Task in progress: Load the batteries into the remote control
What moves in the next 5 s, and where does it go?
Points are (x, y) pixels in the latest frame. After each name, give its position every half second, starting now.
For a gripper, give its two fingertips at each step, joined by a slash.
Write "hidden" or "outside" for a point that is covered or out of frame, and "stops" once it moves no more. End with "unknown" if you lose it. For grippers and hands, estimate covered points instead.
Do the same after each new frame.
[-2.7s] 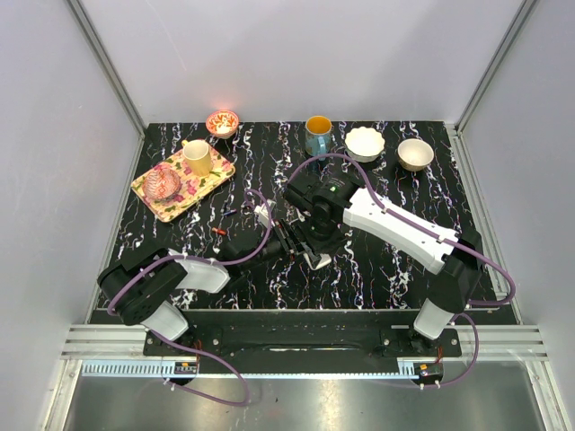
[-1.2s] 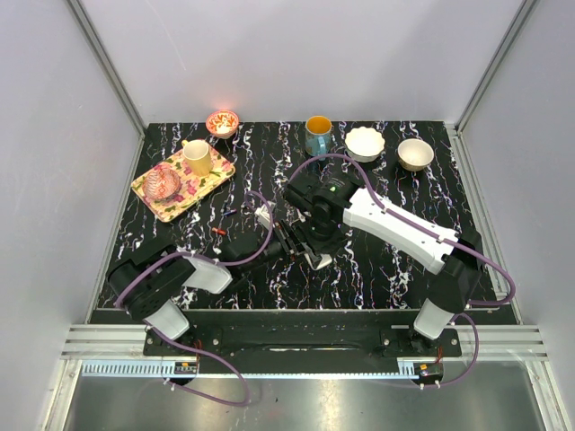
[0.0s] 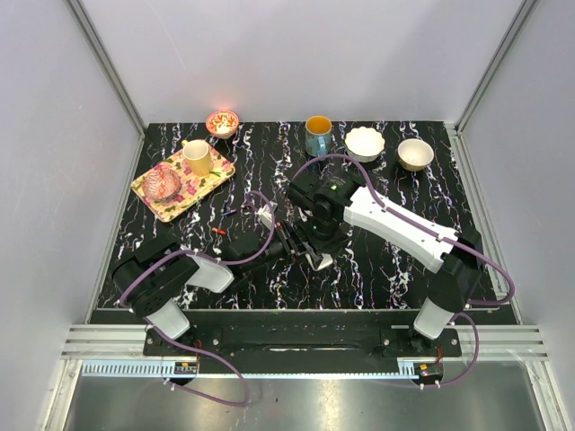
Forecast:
white remote control: (311, 245) (311, 245) (312, 245) (313, 246) (312, 246) (307, 239) (306, 235) (306, 234) stops
right gripper: (313, 251)/(317, 249) (313, 251)/(317, 249) (313, 249)/(318, 248) (314, 248)/(318, 246) (317, 244)/(322, 243) (323, 237)/(333, 238) (303, 245)/(310, 246) (302, 249)/(309, 249) (306, 254)/(311, 251) stops

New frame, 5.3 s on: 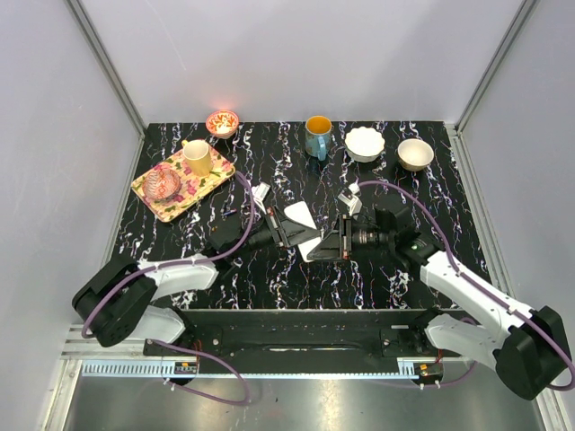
white remote control: (304, 232) (303, 220) (303, 211) (304, 212) (305, 213) (310, 213) (326, 211) hidden (367, 214) stops
left gripper: (321, 233)/(316, 236) (321, 220)/(316, 225) (320, 211)/(316, 216) (320, 214)/(316, 218) (320, 222)/(314, 213) (317, 219)/(311, 212) (295, 202)/(291, 207) (272, 211)/(268, 216) (267, 222)/(262, 228) (267, 230)/(262, 236) (267, 231)/(261, 237)
right gripper: (307, 257)/(312, 254) (306, 245)/(311, 243) (306, 235)/(311, 234) (306, 237)/(311, 235) (308, 238)/(313, 236) (312, 238)/(316, 237) (333, 231)/(338, 229) (375, 206)/(380, 204) (368, 225)/(375, 222) (364, 234)/(372, 230) (350, 222)/(361, 220)

